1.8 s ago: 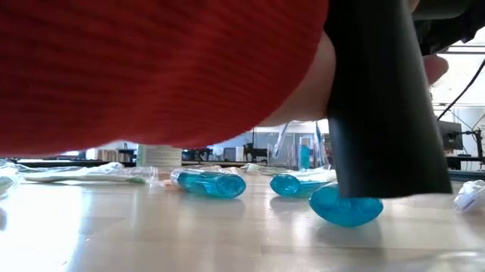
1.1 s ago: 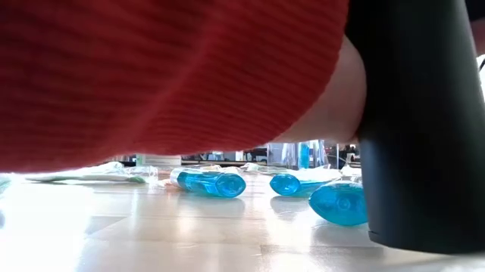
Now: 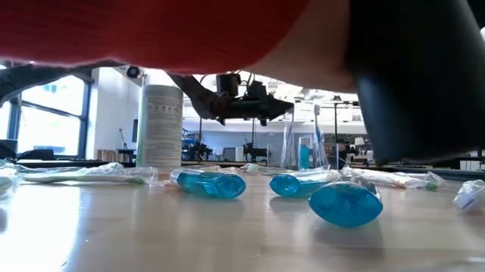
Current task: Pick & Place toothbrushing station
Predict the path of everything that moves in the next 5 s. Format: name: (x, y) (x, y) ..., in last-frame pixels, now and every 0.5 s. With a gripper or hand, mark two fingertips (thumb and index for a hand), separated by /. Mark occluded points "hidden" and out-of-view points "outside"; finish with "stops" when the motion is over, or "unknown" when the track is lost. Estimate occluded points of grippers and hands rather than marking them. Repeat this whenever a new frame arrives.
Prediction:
black cylindrical handle: (417, 68) (399, 87) (368, 53) hidden hidden hidden hidden hidden hidden hidden hidden
human hand: (432, 0)/(462, 11) (405, 4)/(428, 23) (394, 0)/(428, 4) outside outside outside outside outside outside outside outside
robot's left gripper: (294, 107)/(295, 105) (294, 113)/(295, 108) (293, 105)/(294, 101) (288, 69)/(278, 66) outside outside outside outside outside outside outside
robot's right gripper: (344, 76)/(350, 87) (344, 72)/(350, 84) (345, 72)/(350, 85) (349, 69)/(353, 82) (350, 71)/(353, 82) (350, 70)/(352, 80) (340, 66)/(343, 74) (340, 66)/(343, 75) (339, 62)/(342, 73) stops

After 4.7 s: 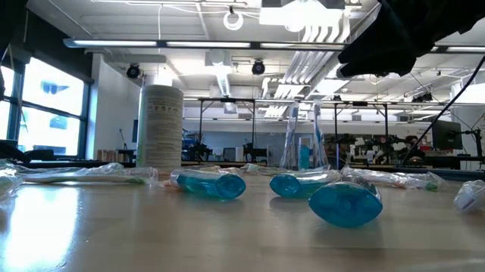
robot's left gripper: outside outside (213, 50)/(209, 38) (166, 130)/(137, 119) (196, 158)/(165, 147) (195, 167)/(162, 153) (194, 163)/(162, 150) (190, 150)/(157, 143) (202, 149)/(171, 149) (193, 173)/(163, 174) (189, 186)/(161, 190)
robot's right gripper: (339, 62)/(342, 73) (339, 63)/(340, 70) (328, 57)/(330, 61) (328, 60)/(329, 65) (328, 60)/(329, 65) (328, 59)/(329, 64) (327, 57)/(328, 62) (328, 49)/(329, 59) (332, 44)/(331, 59) (339, 40)/(335, 55) (339, 41)/(335, 55)

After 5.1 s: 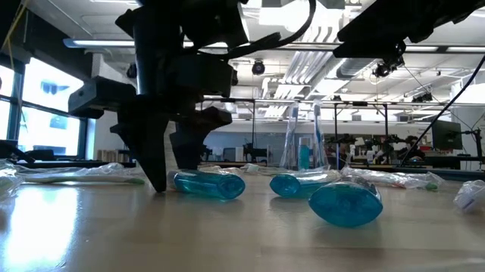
blue mouthwash bottle: (207, 184) (203, 151) (222, 99) (264, 45) (273, 80) (283, 81) (287, 80) (303, 44) (326, 8) (331, 6) (331, 7)
robot's left gripper: (187, 187)/(163, 190) (179, 184)/(167, 186) (207, 74)/(197, 80) (248, 39)/(239, 49) (259, 65)/(250, 74) (270, 60)/(260, 70) (286, 51)/(260, 83) outside outside outside outside
robot's right gripper: (339, 40)/(335, 55) (339, 40)/(336, 56) (341, 53)/(342, 74) (302, 34)/(300, 64) (278, 61)/(277, 84) (276, 80)/(275, 93) (278, 90)/(278, 96) (291, 49)/(292, 53) (321, 12)/(321, 16) stops

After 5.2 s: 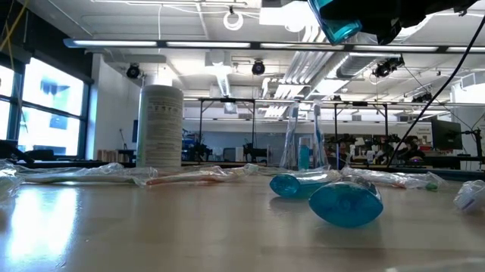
blue mouthwash bottle: (331, 8) (331, 8) (326, 15) (301, 41) (290, 87) (291, 111) (288, 117) (289, 126) (286, 134) (280, 139) (276, 142)
clear plastic holder: (300, 154) (300, 154) (300, 154) (300, 154) (300, 154) (300, 154) (300, 154) (300, 154) (296, 154) (288, 154) (284, 154)
blue mouthwash bottle: (304, 154) (304, 154) (304, 154) (304, 154) (304, 154) (304, 154) (304, 154) (304, 154) (300, 154) (293, 154) (289, 154)
wrapped purple toothbrush: (289, 138) (289, 138) (289, 138) (289, 138) (289, 138) (289, 138) (289, 138) (289, 138) (285, 138) (278, 138) (275, 138)
wrapped blue toothbrush: (319, 138) (319, 138) (319, 138) (319, 138) (319, 138) (319, 138) (319, 138) (319, 138) (314, 138) (306, 138) (303, 138)
robot's left gripper: outside outside outside (298, 22)/(300, 19) (291, 82)/(294, 80) (286, 103)/(290, 102) (287, 108)/(291, 106) (288, 121)/(292, 120) (283, 125)/(287, 124) (278, 130)/(282, 130) (273, 133)/(278, 133)
robot's right gripper: (322, 16)/(322, 21) (322, 17)/(322, 21) (329, 14)/(332, 27) (367, 4)/(380, 11) outside outside outside stops

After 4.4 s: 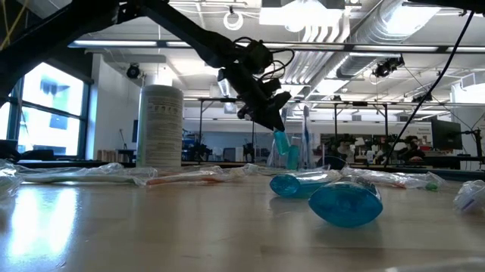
blue mouthwash bottle: (280, 139) (277, 141) (276, 146) (281, 159) stops
robot's left gripper: (278, 130)/(283, 129) (274, 133)/(279, 133) (272, 135)/(276, 135) (270, 132)/(284, 131) (287, 104)/(300, 101) (268, 68)/(277, 65) (218, 74)/(222, 70) (152, 84)/(145, 84) (164, 89)/(158, 81) (171, 103)/(161, 98) (166, 128)/(148, 128)
robot's right gripper: outside outside outside outside outside outside outside (405, 46)/(365, 68) (348, 87)/(330, 98) (350, 108)/(358, 114) (383, 136)/(408, 133)

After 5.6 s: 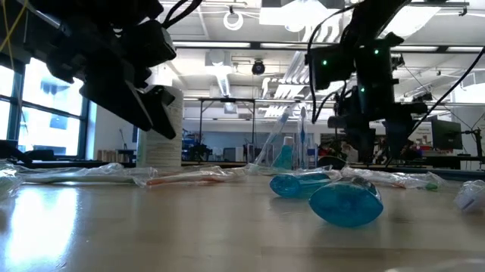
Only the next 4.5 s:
wrapped green toothbrush: (402, 179) (404, 179) (413, 178) (400, 157) (343, 112) (309, 104) (306, 124) (306, 137) (303, 141) (299, 140)
robot's left gripper: (172, 136)/(149, 127) (169, 129)/(138, 112) (161, 139)/(129, 116) (157, 169)/(129, 148) (172, 156)/(143, 133) (167, 154)/(129, 134) (172, 156)/(136, 138) (169, 156)/(131, 139) (173, 153)/(135, 136) (172, 156)/(137, 140)
robot's right gripper: (373, 163)/(397, 156) (378, 185)/(399, 173) (384, 182)/(387, 181) (390, 159)/(390, 159) (322, 80)/(322, 80) (313, 83)/(313, 83) (308, 99)/(308, 99) (308, 120)/(309, 120) (303, 121)/(309, 120) (307, 109)/(325, 104)

